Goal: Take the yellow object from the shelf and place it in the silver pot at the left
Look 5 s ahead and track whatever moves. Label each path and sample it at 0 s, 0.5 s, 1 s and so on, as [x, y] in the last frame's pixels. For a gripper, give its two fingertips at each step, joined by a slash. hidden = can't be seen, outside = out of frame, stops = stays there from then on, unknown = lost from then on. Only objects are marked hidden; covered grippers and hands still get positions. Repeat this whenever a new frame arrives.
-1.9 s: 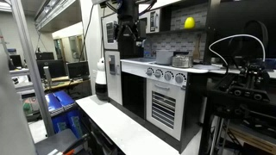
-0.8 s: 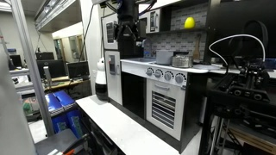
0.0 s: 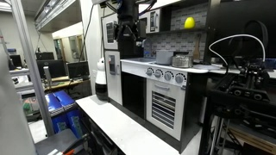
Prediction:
black robot gripper: [117, 40]/[138, 40] [124, 40]/[146, 39] [148, 36]/[167, 33] [166, 29]/[185, 22] [176, 23]/[192, 15] [178, 20]/[193, 11] [178, 20]/[193, 11] [177, 20]/[193, 11] [179, 19]/[195, 9] [182, 20]/[197, 10] [181, 23]/[196, 14]

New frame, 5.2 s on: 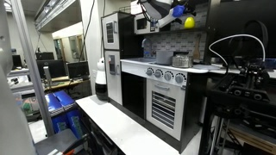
yellow egg-shaped object: [189, 23] [189, 23] [189, 23] [189, 23] [189, 23] [190, 23] [189, 22] [187, 21] [183, 22] [178, 23] hidden
black robot gripper: [181, 23]/[195, 15] [183, 24]/[197, 16] [184, 25]/[198, 17] [186, 26]/[199, 19] [187, 27]/[199, 21] [188, 25]/[196, 20] [188, 24]/[195, 20] [186, 23]/[193, 19] [181, 23]/[189, 18] [175, 23]/[183, 18] [166, 24]/[178, 19]

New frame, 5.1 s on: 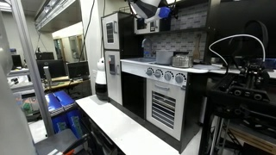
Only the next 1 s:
black robot gripper: [164, 25]/[178, 19] [160, 27]/[174, 20] [149, 46]/[163, 43]

